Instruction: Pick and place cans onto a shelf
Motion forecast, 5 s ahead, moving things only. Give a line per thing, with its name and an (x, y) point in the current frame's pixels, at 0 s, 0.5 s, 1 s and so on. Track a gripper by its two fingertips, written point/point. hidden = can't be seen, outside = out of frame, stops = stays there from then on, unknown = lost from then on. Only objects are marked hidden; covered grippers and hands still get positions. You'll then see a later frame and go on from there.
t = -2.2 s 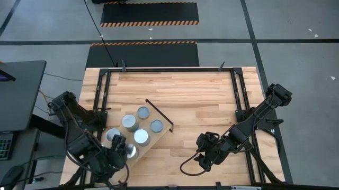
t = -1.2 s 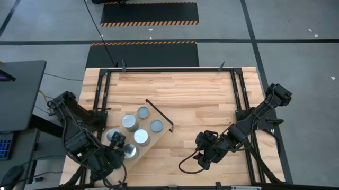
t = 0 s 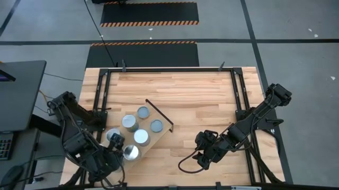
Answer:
robot's left gripper: (123, 152)/(114, 168) (131, 154)/(125, 168) (133, 156)/(132, 156) (131, 151)/(131, 151) (126, 148)/(126, 148) (127, 149)/(127, 149) (131, 139)/(131, 139) (143, 116)/(143, 116) (114, 63)/(114, 63) (118, 70)/(118, 71) (114, 84)/(114, 84)
robot's right gripper: (193, 158)/(196, 150) (192, 159)/(195, 151) (192, 159)/(194, 151) (191, 159)/(194, 152) (192, 160)/(194, 152) (192, 161)/(194, 153) (186, 153)/(189, 145) (165, 134)/(165, 133) (176, 100)/(176, 99) (187, 87)/(187, 86) (198, 98)/(197, 97)

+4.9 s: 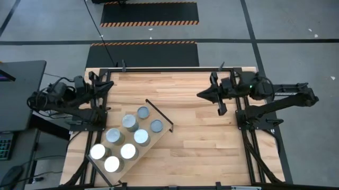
robot's left gripper: (114, 82)/(115, 83) (113, 97)/(113, 98) (120, 98)/(120, 99) (122, 100)/(122, 101) (122, 105)/(122, 106) (127, 110)/(127, 111) (129, 108)/(129, 109) (130, 104)/(130, 105) (128, 98)/(129, 99) stops
robot's right gripper: (197, 95)/(197, 94) (198, 101)/(197, 101) (208, 105)/(207, 105) (216, 108)/(216, 107) (220, 97)/(220, 96) (214, 92)/(214, 92) (212, 95)/(212, 95) (212, 95)/(212, 95) (212, 95)/(212, 95) (212, 94)/(212, 93) (211, 100)/(211, 100)

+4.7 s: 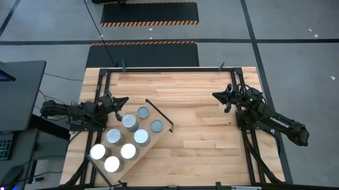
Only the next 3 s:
robot's right gripper: (212, 94)/(212, 93) (211, 102)/(211, 101) stops

